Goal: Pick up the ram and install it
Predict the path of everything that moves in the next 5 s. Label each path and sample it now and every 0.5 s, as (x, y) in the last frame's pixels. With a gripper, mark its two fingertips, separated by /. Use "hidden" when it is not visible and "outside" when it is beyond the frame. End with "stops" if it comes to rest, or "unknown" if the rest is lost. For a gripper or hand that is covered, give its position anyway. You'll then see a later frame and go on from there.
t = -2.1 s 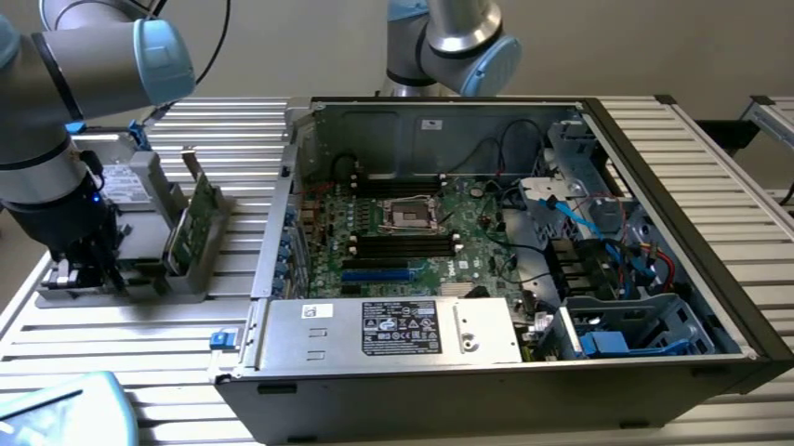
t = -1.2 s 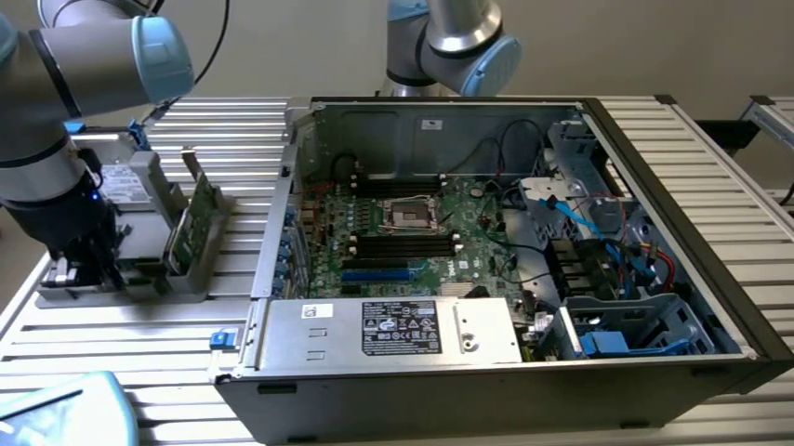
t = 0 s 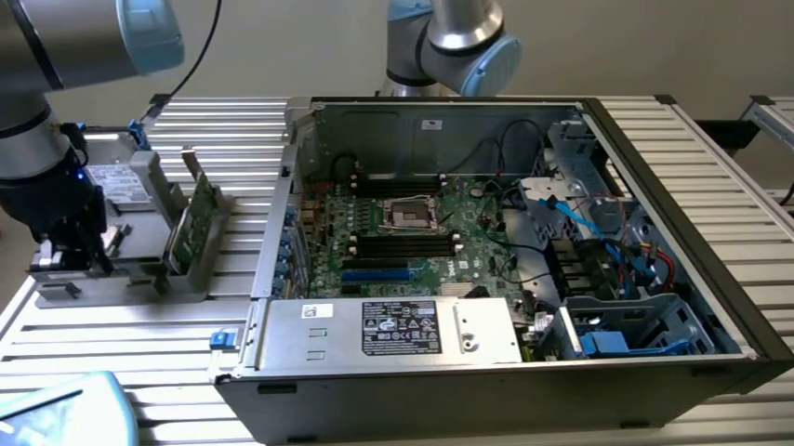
green RAM stick: (94, 270) (83, 262) (73, 252) (68, 242) (67, 233) (69, 224) (71, 215) (74, 206) (80, 199) (93, 195) (119, 193)
gripper: (101, 269)/(100, 272) (93, 259)/(92, 262) (87, 248)/(86, 251) (86, 238)/(85, 240) (89, 229)/(88, 232) (92, 221)/(91, 223) (94, 211)/(93, 214) (96, 202)/(95, 204) (103, 193)/(102, 196) (123, 191)/(122, 194) (146, 190)/(145, 192)

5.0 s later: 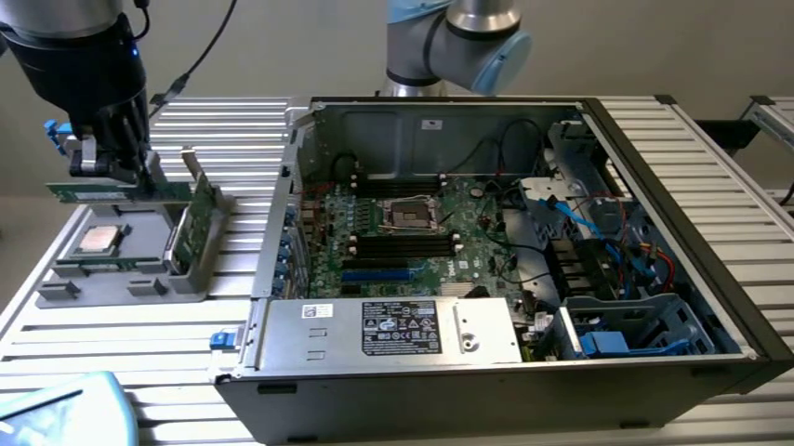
green RAM stick: (119, 193) (135, 186) (150, 176) (166, 164) (181, 151) (201, 144) (225, 141) (248, 138) (273, 135) (297, 133) (318, 132)
gripper: (146, 190)/(145, 192) (163, 184)/(163, 187) (176, 171)/(175, 174) (190, 157)/(189, 160) (208, 146)/(208, 149) (230, 142)/(229, 144) (253, 139)/(253, 142) (277, 136)/(277, 139) (300, 134)/(300, 136) (324, 132)/(324, 134) (347, 130)/(347, 133)

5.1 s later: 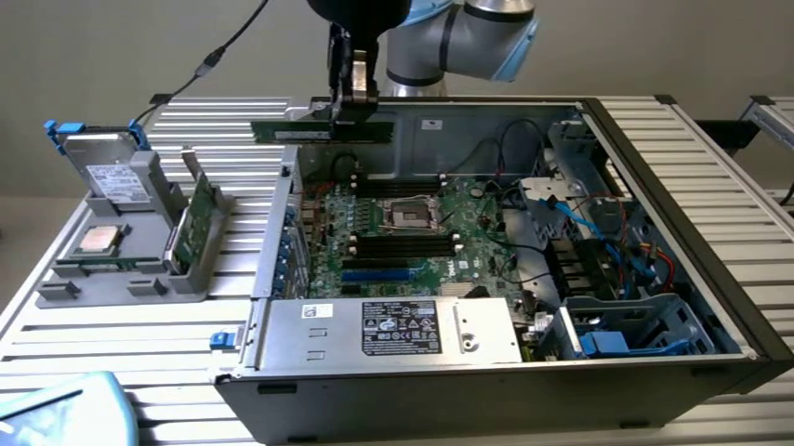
green RAM stick: (323, 131) (351, 131) (375, 137) (393, 141) (406, 144) (408, 147) (410, 151) (412, 155) (414, 157) stops
gripper: (351, 130)/(352, 133) (375, 130)/(375, 133) (397, 134)/(398, 137) (419, 141)/(420, 143) (424, 142)/(425, 144) (426, 145)/(427, 148) (427, 150)/(428, 153) (429, 154)/(429, 156) stops

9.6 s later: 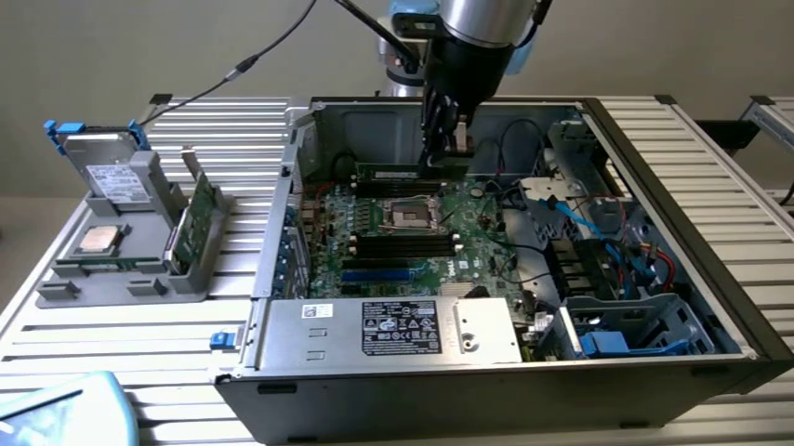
green RAM stick: (412, 172) (411, 179) (411, 186) (411, 193) (411, 199) (411, 205) (411, 210) (411, 215) (411, 220) (409, 225) (408, 229)
gripper: (426, 171)/(427, 174) (426, 178)/(427, 180) (426, 185)/(426, 188) (425, 192)/(426, 195) (425, 198)/(425, 201) (424, 203)/(425, 206) (424, 208)/(424, 210) (423, 213)/(424, 215) (423, 218)/(423, 220) (422, 222)/(422, 225) (419, 227)/(420, 229)

